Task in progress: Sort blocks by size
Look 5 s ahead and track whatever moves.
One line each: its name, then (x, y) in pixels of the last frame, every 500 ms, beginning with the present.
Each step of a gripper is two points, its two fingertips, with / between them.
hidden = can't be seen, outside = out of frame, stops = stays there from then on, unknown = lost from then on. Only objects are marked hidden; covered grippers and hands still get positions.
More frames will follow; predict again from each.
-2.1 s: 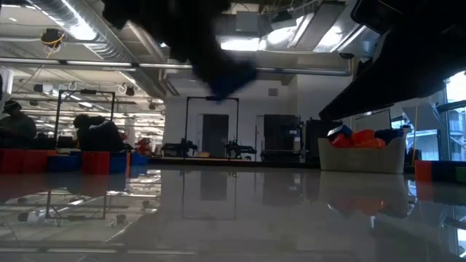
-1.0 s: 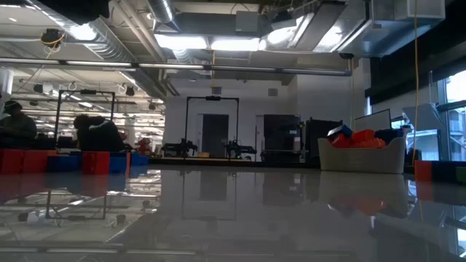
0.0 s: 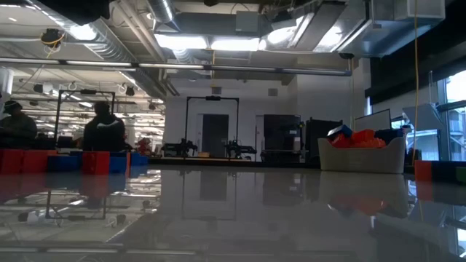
blue block: hidden hidden (303, 15) (312, 41) (331, 75) (352, 94) (354, 105) (362, 115) (367, 122) (368, 124) (372, 129)
robot's left gripper: outside outside (229, 40)/(227, 20) (246, 82)/(247, 67) (246, 102)/(247, 91) (247, 99)/(247, 90) (248, 97)/(246, 93) stops
robot's right gripper: outside outside (289, 6)/(295, 8) (301, 63)/(308, 59) (330, 86)/(336, 83) (356, 103)/(362, 100) (356, 113)/(363, 110) (368, 125)/(376, 122) (372, 130)/(380, 128) stops

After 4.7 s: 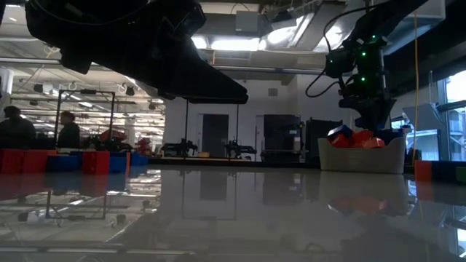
blue block: (368, 124) (374, 132) (377, 134) (379, 137) (379, 138) (379, 138) (379, 138) (381, 138) (384, 138) stops
robot's left gripper: (247, 99)/(246, 96) (248, 99)/(246, 95) (248, 99)/(246, 95) (248, 98)/(246, 94) (248, 98)/(247, 94) (237, 94)/(236, 90) (166, 96)/(165, 88) (130, 102)/(129, 93) (107, 133)/(94, 131) (106, 149)/(91, 152) (106, 153)/(93, 154)
robot's right gripper: (372, 131)/(380, 128) (376, 138)/(386, 135) (375, 139)/(388, 135) (370, 123)/(382, 120) (360, 111)/(372, 109) (303, 85)/(311, 88) (298, 88)/(300, 94) (329, 91)/(318, 103) (335, 88)/(323, 101) stops

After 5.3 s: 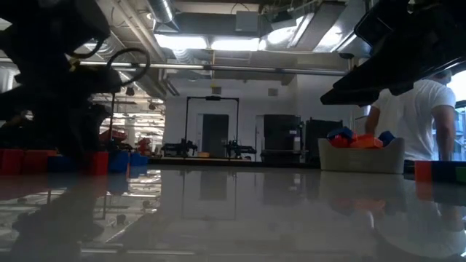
red block: (95, 163) (109, 144) hidden hidden hidden hidden hidden hidden hidden hidden hidden
blue block: (118, 163) (127, 164) (131, 164) stops
robot's left gripper: (101, 163)/(88, 167) (105, 164)/(99, 165) (130, 81)/(126, 76) (42, 36)/(32, 24) outside outside outside outside (7, 63)/outside (133, 64)/(131, 48) (151, 110)/(154, 109)

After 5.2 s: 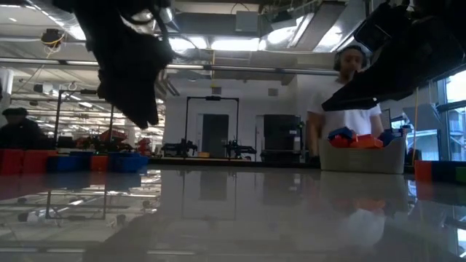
blue block: (131, 164) (131, 164) (131, 164) (130, 164) (129, 164) (128, 163) (128, 163) (127, 163) (125, 162) (124, 133) (92, 83)
robot's left gripper: (147, 128)/(156, 125) (137, 149)/(146, 148) (133, 153)/(142, 154) (135, 155)/(144, 156) (129, 170)/(137, 173) (138, 131)/(145, 132) (136, 152)/(130, 158) (137, 167)/(131, 172) (135, 168)/(132, 171) (139, 141)/(136, 142) (110, 90)/(104, 87)

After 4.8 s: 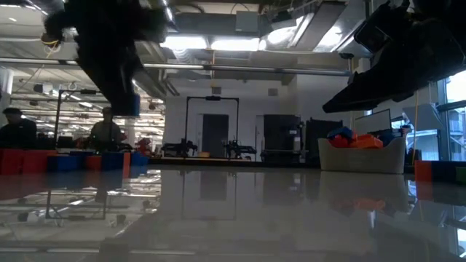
blue block: (126, 106) (25, 37) hidden hidden hidden hidden hidden hidden hidden hidden hidden
robot's left gripper: (130, 113)/(126, 112) (37, 49)/(23, 41) outside outside outside outside (62, 63)/(68, 53) (107, 96)/(119, 93) (119, 121)/(132, 119) (114, 139)/(127, 137) (114, 150)/(127, 148)

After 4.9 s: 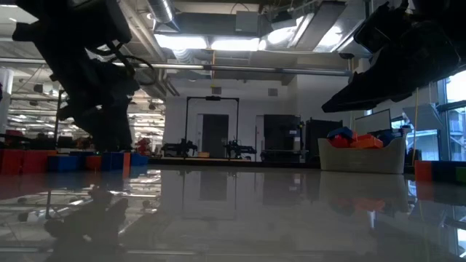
blue block: (112, 161) (112, 161) (112, 161) (125, 141) (137, 122) hidden hidden hidden hidden hidden hidden
robot's left gripper: (117, 145)/(130, 144) (113, 158)/(125, 156) (111, 169)/(122, 170) (124, 165)/(128, 166) (143, 113)/(145, 112) (61, 53)/(58, 45) outside outside outside outside outside

